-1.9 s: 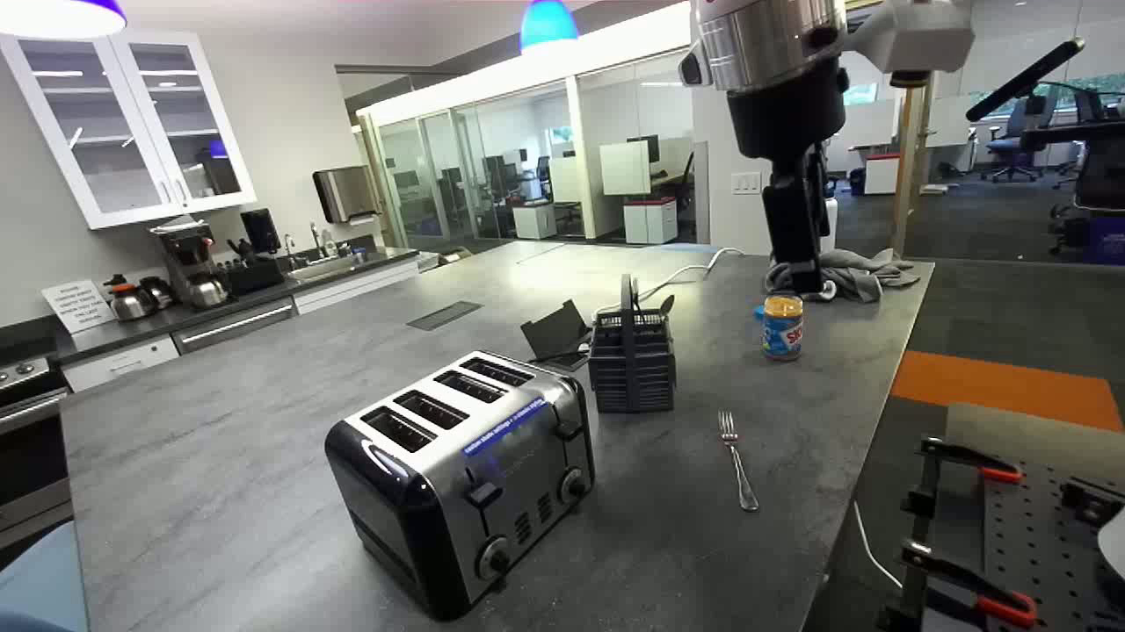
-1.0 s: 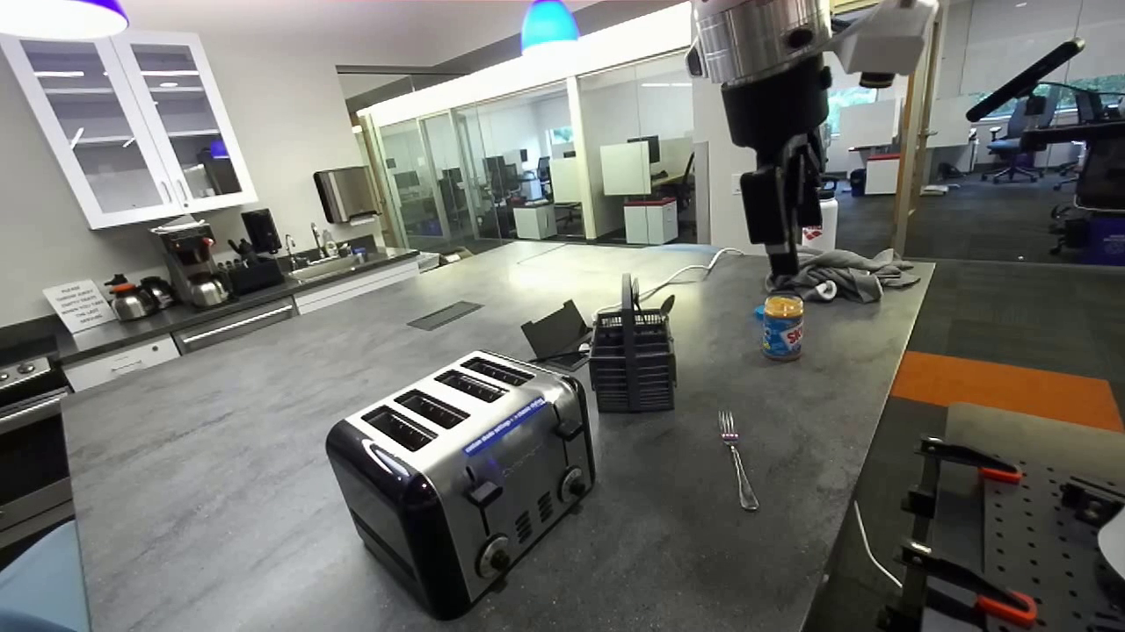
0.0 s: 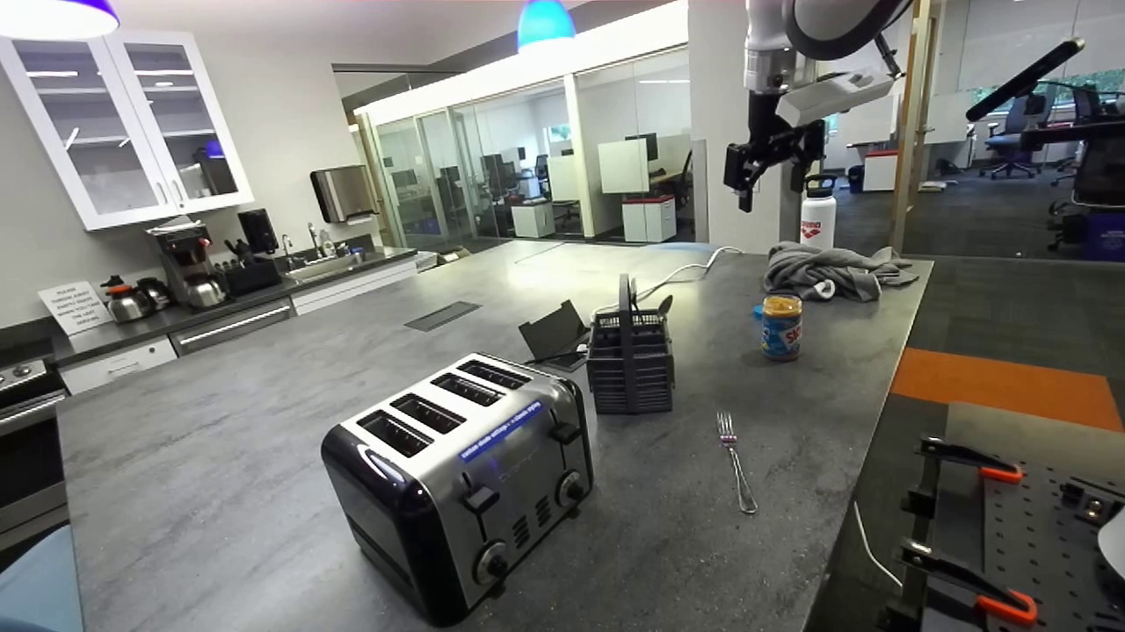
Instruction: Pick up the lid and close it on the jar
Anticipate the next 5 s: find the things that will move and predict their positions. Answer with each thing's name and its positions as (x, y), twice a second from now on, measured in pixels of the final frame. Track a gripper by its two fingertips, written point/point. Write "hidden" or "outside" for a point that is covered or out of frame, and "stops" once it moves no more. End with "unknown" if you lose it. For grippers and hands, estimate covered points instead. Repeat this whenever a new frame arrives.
gripper: (793, 191)/(747, 209) (794, 190)/(747, 208) (806, 197)/(758, 205) (805, 230)/(760, 233) (804, 253)/(763, 257) (801, 251)/(760, 253) (796, 270)/(757, 271) (789, 283)/(751, 286) (784, 293)/(747, 296) stops

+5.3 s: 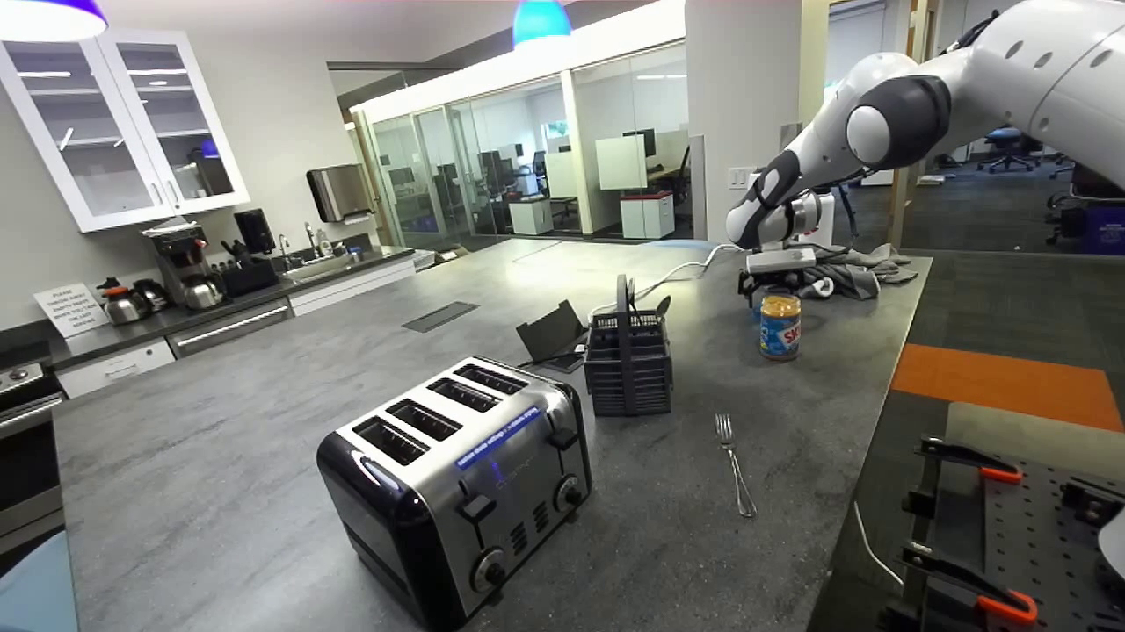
blue jar lid: (770, 314) (770, 314) (768, 307) (766, 286) (761, 257) (761, 256) (766, 266) (772, 275) (778, 285) (785, 287) (789, 287)
gripper: (790, 301)/(754, 305) (788, 306)/(752, 310) (785, 309)/(755, 312) (782, 288)/(752, 291) (777, 252)/(747, 257) (781, 255)/(749, 263) (790, 259)/(758, 269) (792, 268)/(761, 278) (795, 284)/(764, 292) (804, 284)/(772, 291) (808, 284)/(776, 291)

